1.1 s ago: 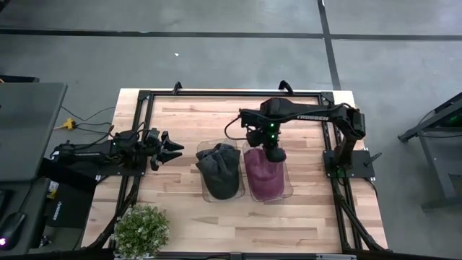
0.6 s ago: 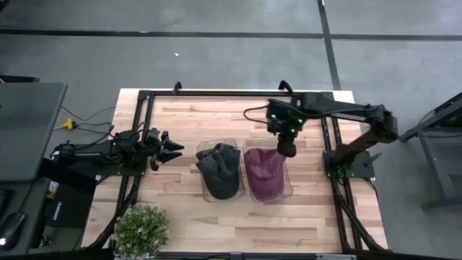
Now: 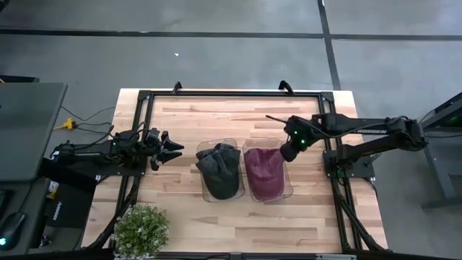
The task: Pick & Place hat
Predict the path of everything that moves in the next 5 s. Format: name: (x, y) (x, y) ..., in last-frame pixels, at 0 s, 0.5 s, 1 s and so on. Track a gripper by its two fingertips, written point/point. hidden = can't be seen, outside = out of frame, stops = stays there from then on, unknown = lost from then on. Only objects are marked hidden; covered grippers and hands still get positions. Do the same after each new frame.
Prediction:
robot's right gripper: (285, 152)/(285, 152) (281, 154)/(281, 154) (280, 154)/(280, 154) (281, 149)/(281, 149) (280, 143)/(280, 143) (279, 132)/(279, 132) (294, 107)/(294, 107) (288, 113)/(288, 113) (304, 114)/(304, 114) (312, 119)/(312, 119) (306, 124)/(306, 124)

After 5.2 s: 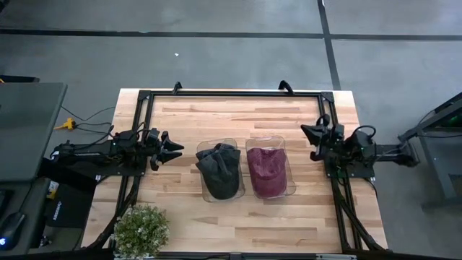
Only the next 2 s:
robot's right gripper: (302, 126)/(302, 126) (294, 137)/(294, 137) stops

